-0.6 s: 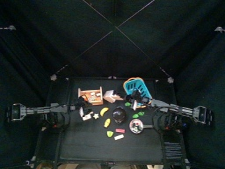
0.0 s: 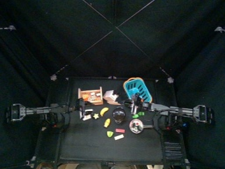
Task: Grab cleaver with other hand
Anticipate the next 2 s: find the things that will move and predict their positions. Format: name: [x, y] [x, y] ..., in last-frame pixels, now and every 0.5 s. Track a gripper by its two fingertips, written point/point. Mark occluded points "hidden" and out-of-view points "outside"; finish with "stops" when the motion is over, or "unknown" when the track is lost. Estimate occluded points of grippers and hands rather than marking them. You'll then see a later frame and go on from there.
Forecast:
cleaver with black handle: [116, 103] [111, 107] [109, 109] [107, 111] [106, 111]
left gripper: [94, 104]/[93, 113] [95, 103]/[94, 113] [96, 106]/[96, 113] [98, 108]/[98, 113] [99, 110]/[99, 112]
right gripper: [121, 104]/[121, 102] [117, 108]/[117, 106] [115, 110]/[115, 108] [113, 112]/[113, 110] [113, 114]/[113, 109]

